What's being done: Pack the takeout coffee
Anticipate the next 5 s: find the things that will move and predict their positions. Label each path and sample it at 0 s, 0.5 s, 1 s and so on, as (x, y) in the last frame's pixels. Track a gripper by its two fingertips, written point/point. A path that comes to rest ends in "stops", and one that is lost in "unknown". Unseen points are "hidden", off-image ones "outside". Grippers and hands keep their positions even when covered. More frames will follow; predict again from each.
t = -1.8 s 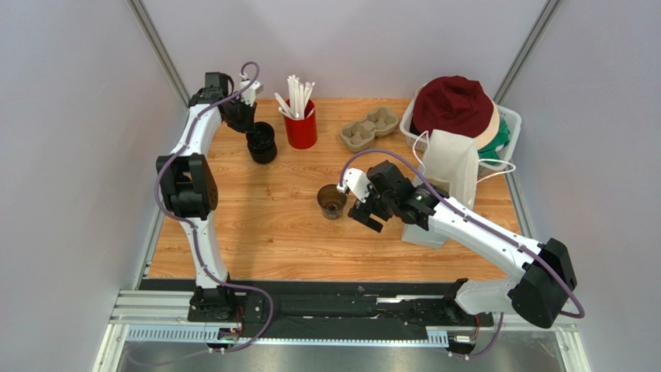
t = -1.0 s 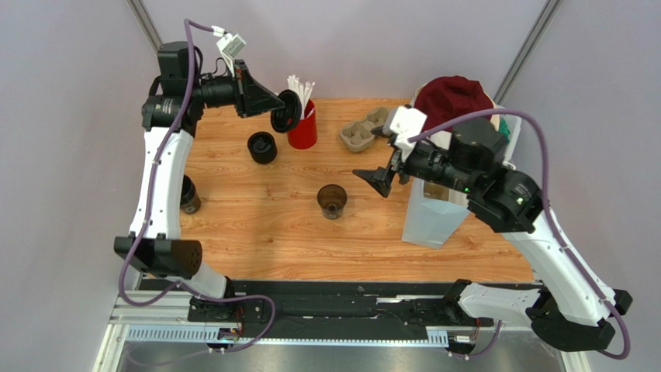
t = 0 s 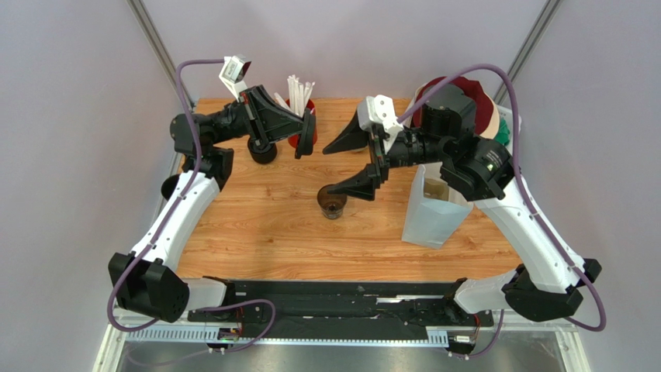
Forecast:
black coffee lid: (305, 135) (298, 126) (296, 123) (293, 120) (292, 119) (291, 118) (305, 135) (321, 163) (330, 188) (330, 193) (331, 194)
robot's left gripper: (309, 122)/(309, 123) (306, 114)/(305, 115) (308, 111)/(307, 112) (306, 108)/(306, 109) (304, 107)/(303, 108) (304, 107)/(303, 108) (284, 93)/(282, 104) (244, 108)/(269, 121) (199, 143)/(227, 145) (200, 165)/(228, 169) (206, 163)/(233, 169)
robot's right gripper: (327, 188)/(324, 151) (311, 163)/(310, 128) (302, 148)/(302, 124) (295, 146)/(298, 126) (295, 138)/(296, 132) (295, 134)/(295, 134) (308, 151)/(308, 150) (331, 173)/(332, 173) (332, 201)/(332, 200) (328, 197)/(328, 197) (335, 199)/(335, 199)

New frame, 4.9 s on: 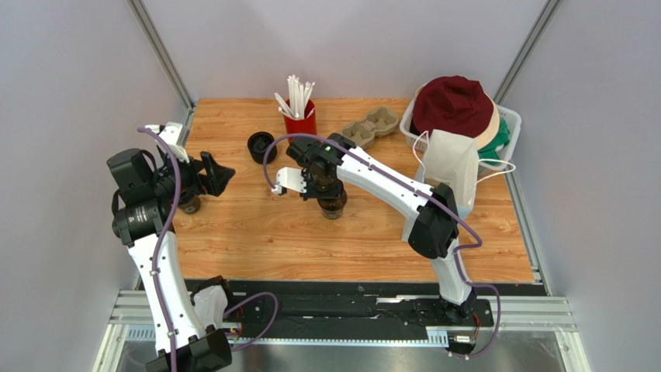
white paper bag: (441, 190) (441, 190) (441, 190) (441, 190) (441, 190) (441, 190) (441, 190) (441, 190) (441, 190) (449, 191) (462, 195)
robot's left gripper: (206, 163)/(233, 170) (207, 163)/(234, 170) (207, 163)/(234, 170) (207, 163)/(234, 170) (207, 163)/(234, 169) (211, 164)/(237, 171) (243, 168)/(264, 179) (281, 155)/(298, 168) (297, 155)/(312, 166) (303, 155)/(317, 166) (309, 158)/(321, 170)
robot's right gripper: (332, 196)/(332, 196) (337, 203)/(337, 203) (335, 206)/(335, 205) (335, 207)/(335, 205) (333, 206)/(332, 199) (329, 196)/(328, 178) (358, 205)/(369, 176) (351, 217)/(364, 191) (374, 216)/(389, 191) (399, 216)/(415, 191) (419, 224)/(432, 198)

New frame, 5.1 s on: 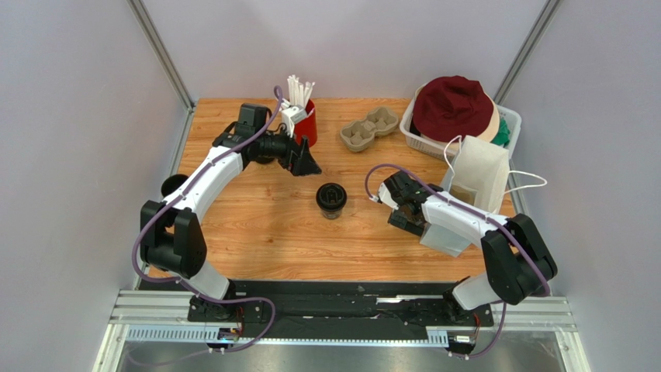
robot's left gripper: (310, 160)/(322, 171) (319, 173)/(330, 183) (321, 174)/(331, 184) (323, 182)/(333, 192) (325, 189)/(332, 196) (331, 191)/(335, 195) (331, 190)/(335, 195) (328, 193)/(334, 199) (328, 193)/(335, 198) (326, 197)/(333, 202) (327, 200)/(333, 203)
robot's right gripper: (423, 225)/(434, 198) (386, 201)/(403, 175) (369, 212)/(381, 185) (369, 214)/(381, 187) (369, 215)/(381, 188) (364, 214)/(377, 191) (355, 210)/(368, 192) (355, 209)/(368, 192) (356, 208)/(370, 190) (357, 208)/(370, 191) (350, 207)/(361, 195)

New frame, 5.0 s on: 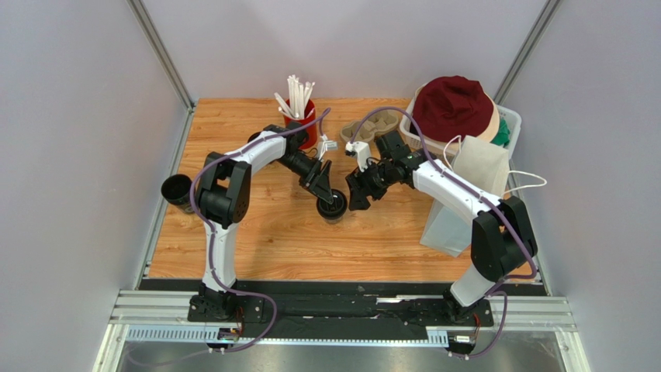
robot's right gripper: (351, 208)/(362, 196) (348, 194)/(357, 189) (346, 198)/(354, 194) (343, 198)/(352, 193) (339, 183)/(348, 177) (335, 188)/(344, 183) (334, 190)/(343, 185) (348, 186)/(358, 179) (348, 210)/(357, 201) (340, 212)/(349, 203) (339, 218)/(347, 208)

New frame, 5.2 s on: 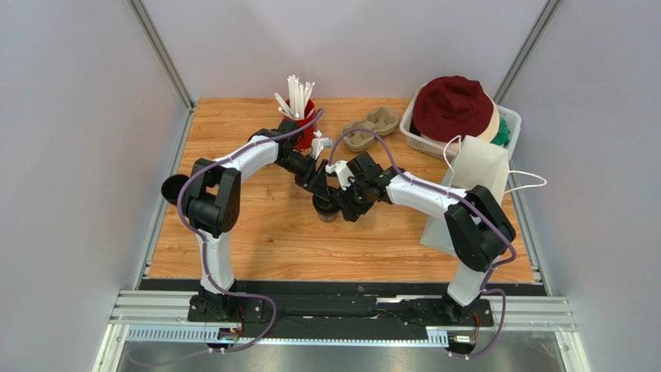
robot's left gripper: (322, 196)/(330, 200) (321, 194)/(329, 199) (317, 183)/(327, 190) (314, 175)/(323, 182) (302, 183)/(311, 187) (299, 189)/(308, 193) (301, 188)/(309, 192) (303, 191)/(309, 193) (304, 196)/(308, 198) (305, 199)/(308, 198) (301, 180)/(305, 181)
robot's right gripper: (345, 218)/(355, 209) (343, 194)/(355, 184) (338, 198)/(349, 191) (332, 193)/(344, 187) (326, 194)/(339, 190) (325, 196)/(334, 194) (324, 193)/(330, 191) (321, 193)/(326, 190) stops

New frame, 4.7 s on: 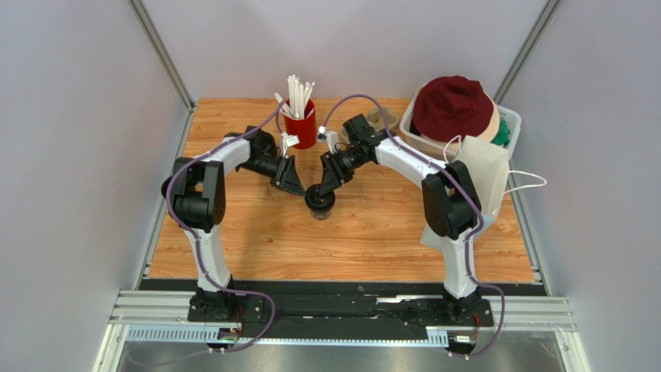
robot's left gripper: (302, 194)/(306, 194) (302, 182)/(305, 183) (304, 190)/(306, 191) (306, 194)/(307, 194) (305, 197)/(307, 195) (304, 199)/(308, 198) (306, 179)/(310, 181) (304, 184)/(308, 186) (295, 181)/(301, 187) (265, 187)/(279, 205) (256, 179)/(274, 198)
robot's right gripper: (321, 194)/(325, 190) (318, 195)/(323, 191) (318, 197)/(322, 193) (318, 197)/(322, 193) (317, 197)/(321, 193) (318, 199)/(322, 195) (319, 199)/(324, 194) (324, 194)/(335, 184) (332, 191)/(343, 177) (362, 220)/(369, 196) (362, 215)/(371, 188)

